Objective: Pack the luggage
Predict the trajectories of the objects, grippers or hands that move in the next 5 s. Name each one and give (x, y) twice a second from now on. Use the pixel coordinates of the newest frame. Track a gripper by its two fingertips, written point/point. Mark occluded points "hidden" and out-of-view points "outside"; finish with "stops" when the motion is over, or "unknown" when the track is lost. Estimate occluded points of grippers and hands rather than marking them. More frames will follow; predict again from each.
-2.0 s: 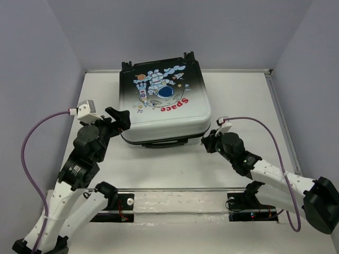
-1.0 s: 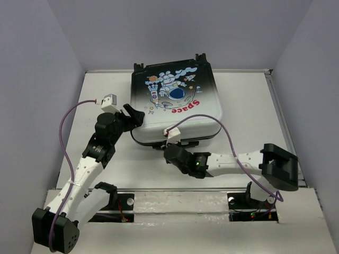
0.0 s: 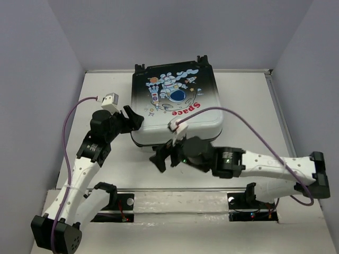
robot's left gripper: (131, 119)/(143, 118) (131, 120)/(144, 118) (158, 136)/(171, 137) (137, 90)/(154, 89) (109, 102)/(122, 93) (118, 98)/(128, 88) (121, 96)/(128, 87) (121, 93)/(127, 86) (115, 79)/(123, 73) (115, 97)/(122, 90) (115, 95)/(121, 88)
robot's right gripper: (150, 155)/(166, 142) (205, 88)/(223, 90) (198, 76)/(212, 76) (184, 58)/(199, 57) (193, 113)/(199, 110) (185, 144)/(194, 137) (186, 144)/(195, 136) (188, 147)/(198, 138) (192, 155)/(202, 147) (193, 162)/(199, 158) (185, 161)/(193, 155)

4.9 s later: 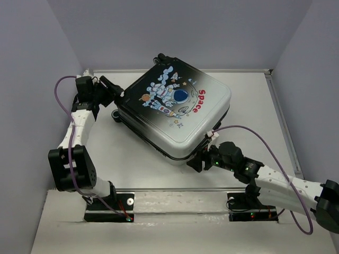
black and white space-print suitcase: (173, 108) (172, 108) (172, 108) (172, 106) (176, 103) (179, 101) (179, 101) (179, 101) (179, 102) (177, 103) (176, 104)
robot's left gripper: (115, 96)/(121, 89) (102, 96)/(113, 85) (132, 139)/(135, 137) (164, 152)/(168, 150) (171, 151)/(176, 150) (133, 126)/(147, 121) (114, 97)/(126, 88) (119, 91)/(129, 81) (120, 89)/(128, 79) (121, 87)/(126, 79) (119, 92)/(123, 85)
robot's right gripper: (186, 162)/(194, 156) (182, 159)/(188, 154) (181, 158)/(185, 155) (185, 157)/(185, 157) (180, 158)/(180, 158) (173, 155)/(173, 155) (170, 156)/(171, 156) (170, 157)/(170, 157) stops

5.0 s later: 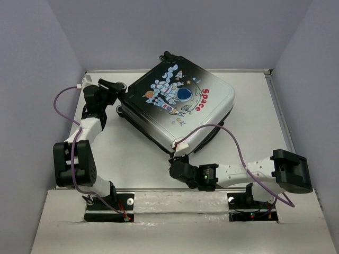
black and white space-print suitcase: (176, 104) (187, 109) (201, 109) (211, 103) (215, 96) stops
robot's left gripper: (118, 92)/(123, 85) (123, 117)/(127, 111) (156, 132)/(162, 128) (187, 139)/(195, 139) (201, 135)/(211, 136) (170, 101)/(185, 102) (146, 96)/(161, 99) (146, 83)/(161, 90) (154, 83)/(166, 90) (156, 86)/(166, 92) (156, 87)/(165, 93)
robot's right gripper: (169, 159)/(169, 159) (167, 152)/(167, 152) (167, 155)/(167, 155) (192, 153)/(192, 153) (194, 138)/(194, 138) (198, 137)/(198, 137) stops

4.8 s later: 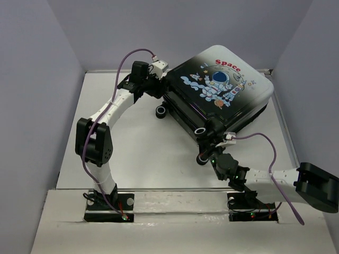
black and white space-print suitcase: (215, 95) (213, 96) (195, 93) (193, 95) (196, 97) (196, 98) (196, 98) (197, 98) (201, 99) stops
robot's left gripper: (157, 88)/(165, 93) (153, 90)/(162, 94) (144, 106)/(154, 107) (161, 126)/(170, 126) (163, 129)/(171, 129) (162, 130)/(171, 130) (163, 130)/(171, 130) (164, 131)/(172, 130) (175, 133)/(183, 131) (174, 120)/(182, 117) (173, 131)/(180, 128)
robot's right gripper: (197, 139)/(198, 139) (198, 139)/(198, 139) (204, 135)/(204, 135) (183, 141)/(183, 141) (178, 142)/(183, 141) (208, 140)/(217, 140) (209, 132)/(217, 132) (207, 134)/(208, 134) (173, 141)/(173, 141) (156, 127)/(156, 127) (150, 150)/(161, 147)

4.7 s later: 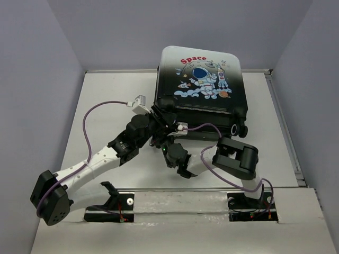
black and white space-print suitcase: (201, 95) (201, 101) (201, 106) (201, 107) (202, 107) (204, 106) (205, 105) (206, 104) (207, 104) (208, 106) (208, 107)
robot's left gripper: (170, 118)/(178, 115) (172, 137)/(178, 134) (172, 137)/(179, 135) (167, 132)/(174, 129) (161, 132)/(168, 129) (155, 147)/(159, 147) (166, 145)/(175, 146) (168, 140)/(175, 141) (173, 142)/(173, 142) (151, 130)/(151, 130) (151, 126)/(151, 126)
robot's right gripper: (152, 126)/(152, 126) (156, 153)/(168, 149) (160, 152)/(175, 145) (157, 141)/(173, 133) (160, 135)/(171, 130) (168, 136)/(179, 132) (171, 135)/(182, 131) (170, 137)/(181, 133) (171, 138)/(182, 134) (179, 144)/(189, 139) (180, 145)/(190, 140)

